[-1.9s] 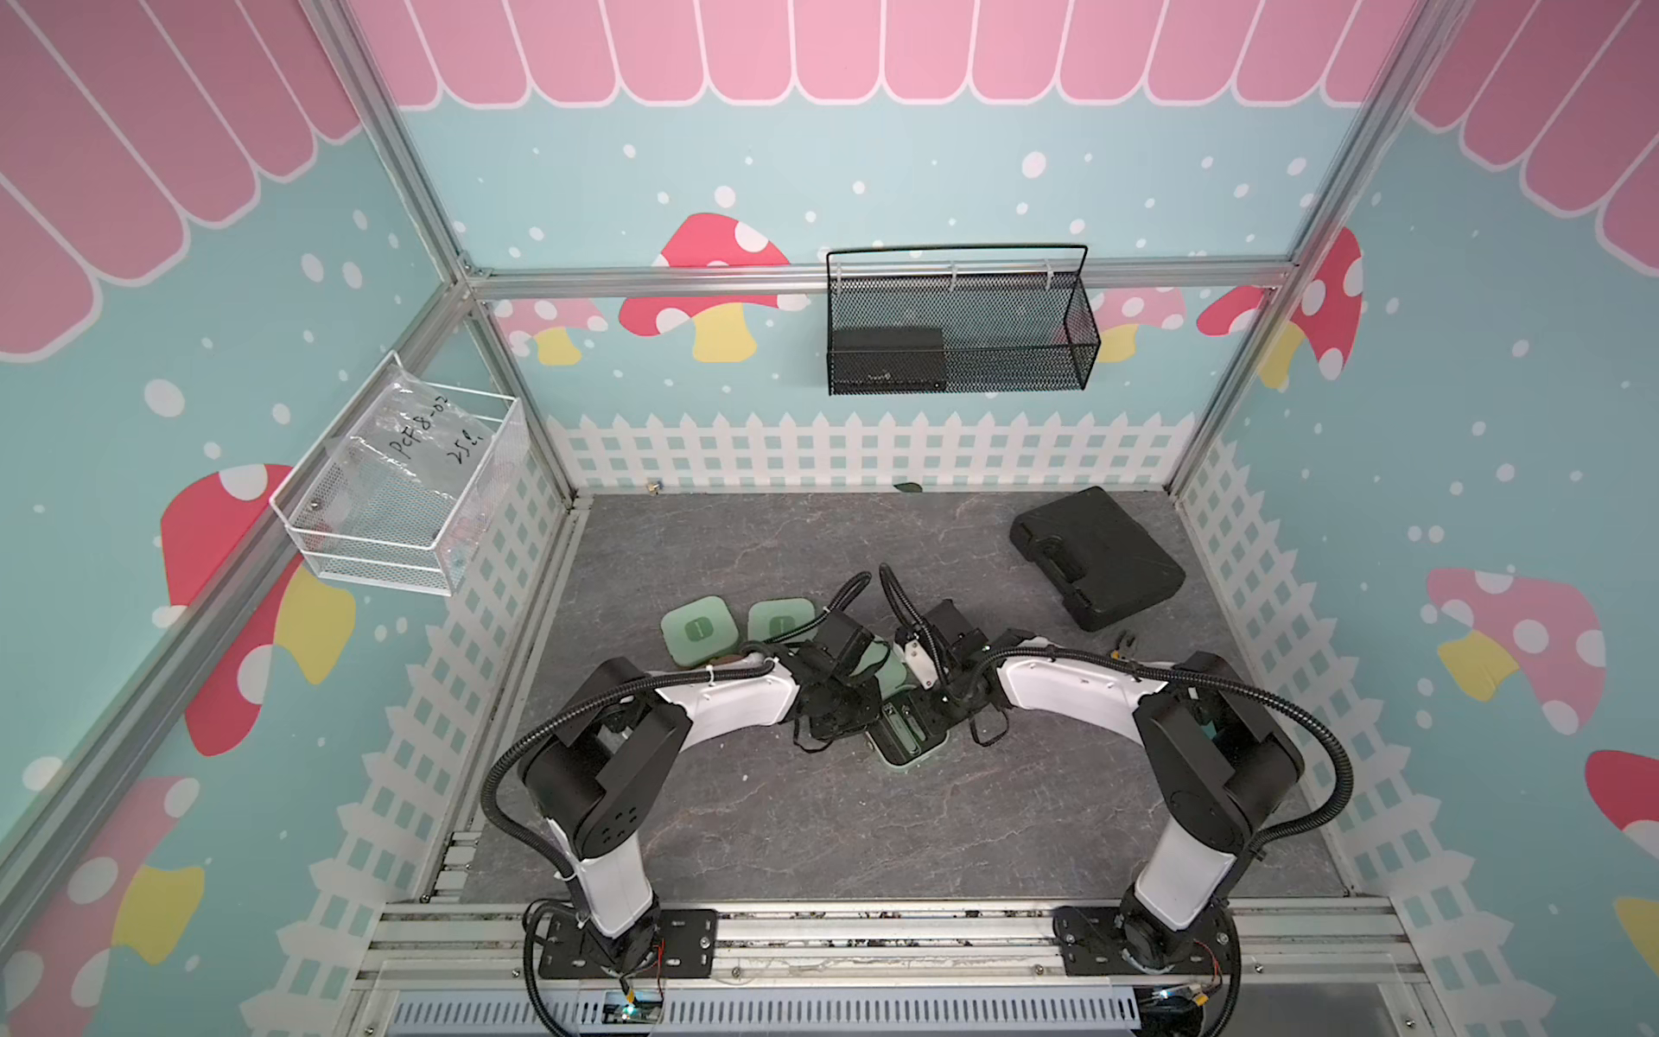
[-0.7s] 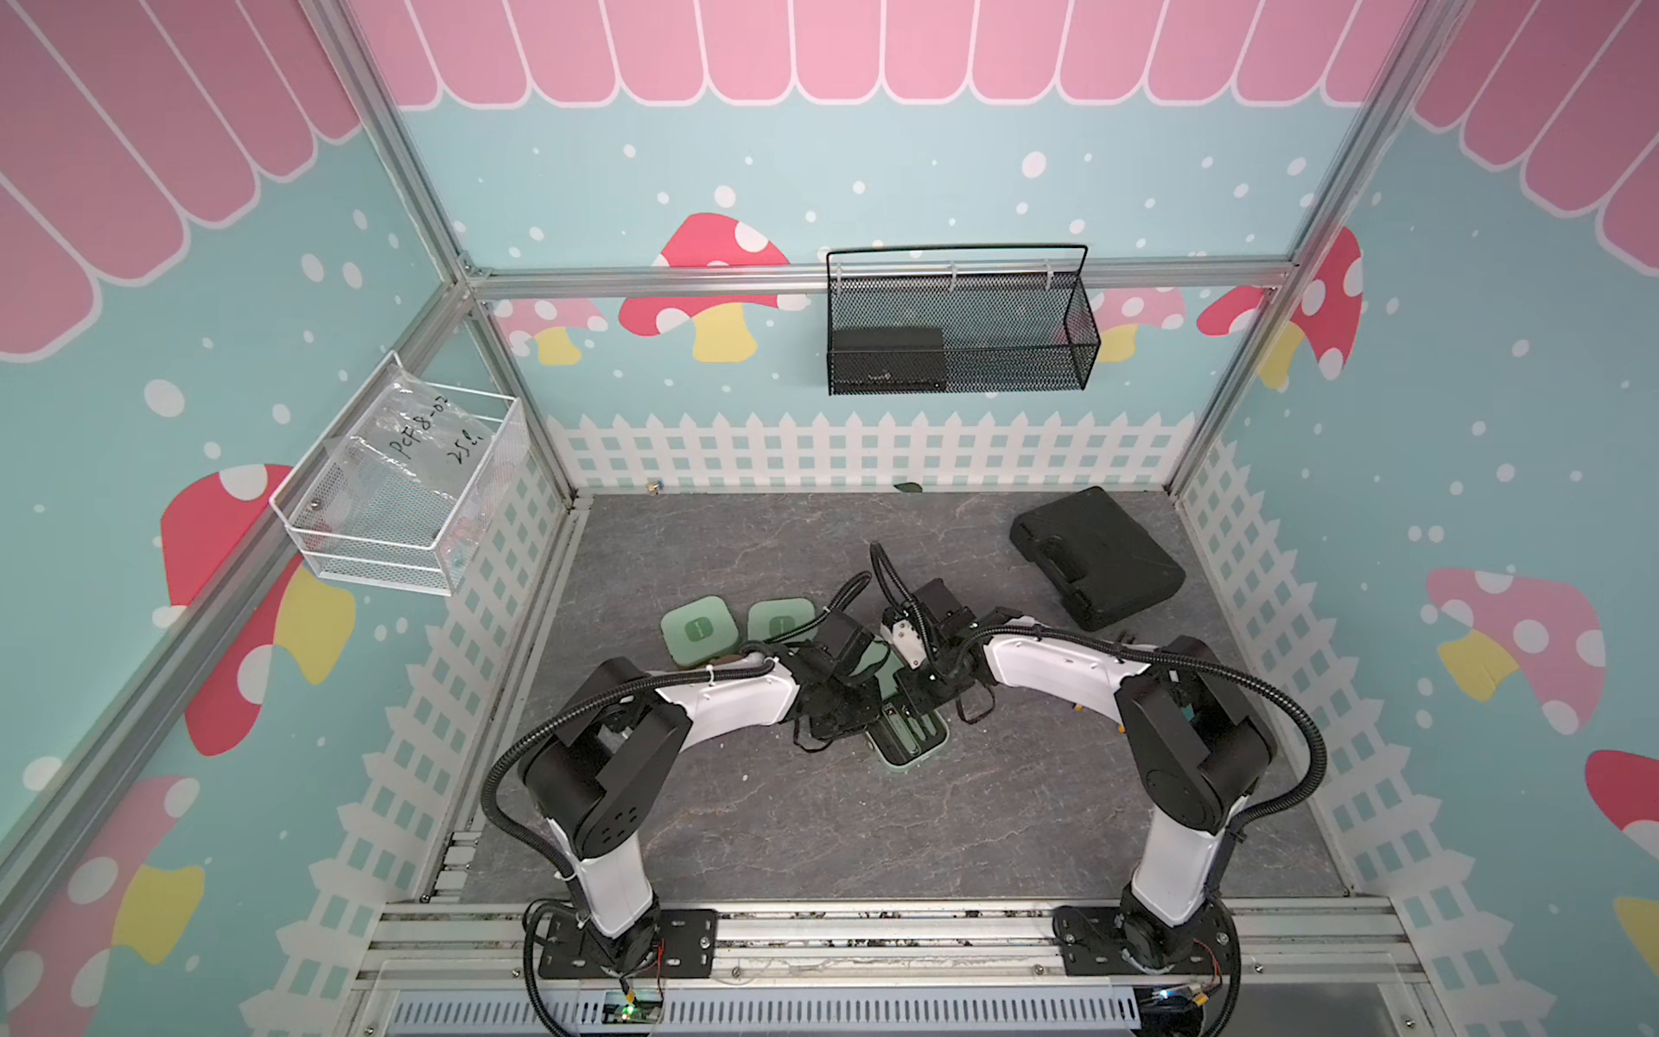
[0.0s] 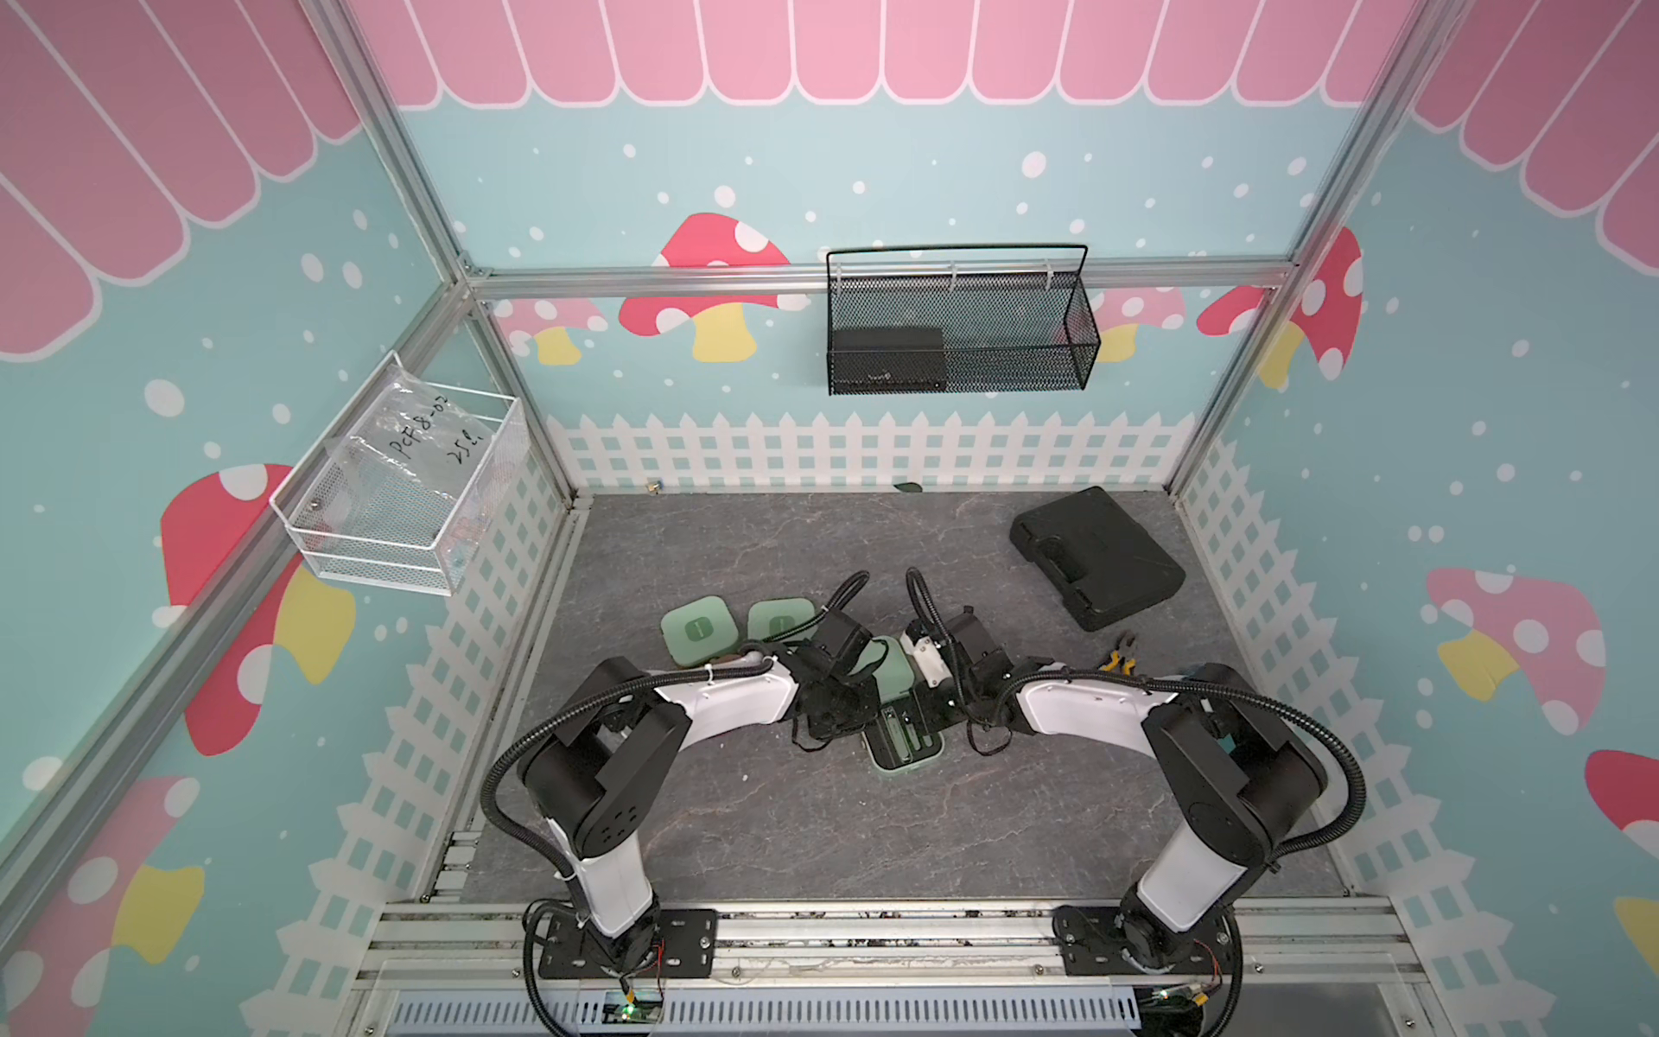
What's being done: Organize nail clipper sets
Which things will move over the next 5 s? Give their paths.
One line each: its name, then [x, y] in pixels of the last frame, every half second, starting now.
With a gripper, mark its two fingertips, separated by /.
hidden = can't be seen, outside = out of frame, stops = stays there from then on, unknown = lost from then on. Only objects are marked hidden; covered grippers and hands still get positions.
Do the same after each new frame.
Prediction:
robot's left gripper: [873, 721]/[873, 721] [873, 721]/[874, 721] [873, 721]/[874, 721] [873, 721]/[874, 721] [868, 713]/[894, 705] [799, 688]/[849, 667] [820, 693]/[859, 666] [822, 675]/[852, 648] [825, 679]/[853, 652] [829, 683]/[854, 656] [841, 695]/[864, 669]
robot's right gripper: [911, 710]/[911, 709] [913, 710]/[916, 709] [923, 704]/[939, 698] [935, 737]/[951, 732] [938, 727]/[939, 727] [948, 696]/[949, 696] [929, 693]/[930, 692] [931, 692]/[931, 692] [921, 682]/[921, 681] [924, 697]/[924, 696] [923, 677]/[944, 660]

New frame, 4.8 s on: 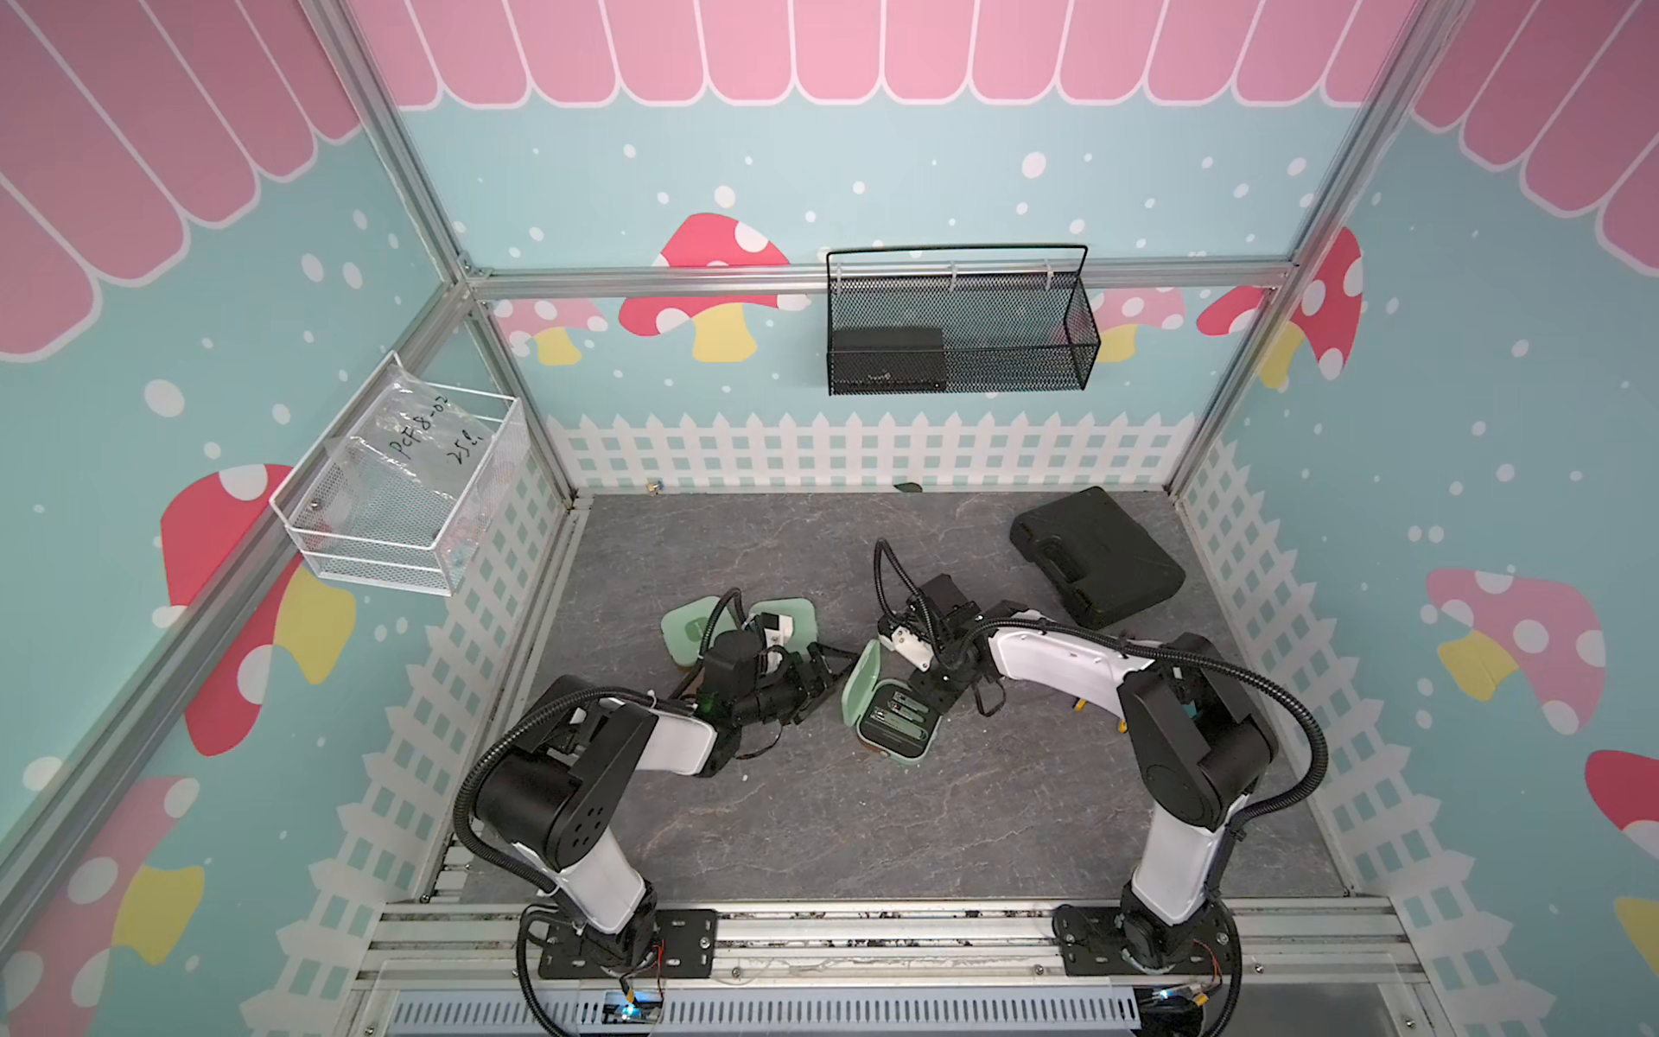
robot's left gripper: [837, 687]/[859, 660] [854, 712]/[890, 693] [848, 714]/[895, 703] [848, 712]/[894, 703] [840, 712]/[882, 704] [828, 711]/[870, 702] [831, 708]/[871, 699] [842, 706]/[876, 697] [842, 706]/[875, 696] [826, 705]/[870, 691] [634, 599]/[698, 572]
robot's right gripper: [922, 695]/[930, 684] [934, 660]/[969, 647] [925, 716]/[954, 715] [920, 719]/[937, 719] [897, 690]/[918, 686] [902, 691]/[919, 687] [905, 705]/[917, 703] [904, 710]/[916, 709] [901, 719]/[913, 720] [918, 706]/[939, 706] [1043, 623]/[1115, 615]

